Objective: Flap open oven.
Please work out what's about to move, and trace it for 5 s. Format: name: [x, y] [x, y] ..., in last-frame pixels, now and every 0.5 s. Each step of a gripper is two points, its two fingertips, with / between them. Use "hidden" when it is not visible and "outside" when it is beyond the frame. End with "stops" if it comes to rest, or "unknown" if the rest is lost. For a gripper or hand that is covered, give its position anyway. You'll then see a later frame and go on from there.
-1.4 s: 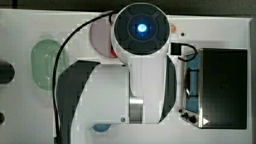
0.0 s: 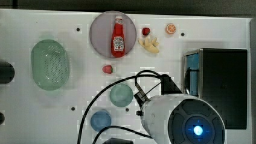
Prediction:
blue oven door with black handle: [192, 83] [192, 83] [192, 83] [192, 83] [192, 83] [192, 83] [188, 83] [184, 83] [179, 82] [172, 82] [170, 82]
gripper: [150, 114]/[145, 107] [165, 104]/[158, 98] [193, 93]/[185, 91] [206, 89]/[198, 87] [200, 87]/[193, 86] [199, 86]/[192, 85] [199, 84]/[192, 84] [189, 83]/[182, 83] [171, 82]/[165, 83] [160, 84]/[155, 85] [155, 85]/[151, 86]

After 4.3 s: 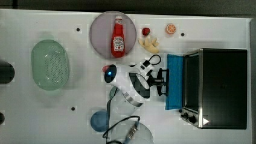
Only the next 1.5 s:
gripper: [163, 83]/[158, 84] [155, 85]/[151, 85] [155, 84]/[150, 85] [144, 80]/[140, 77]

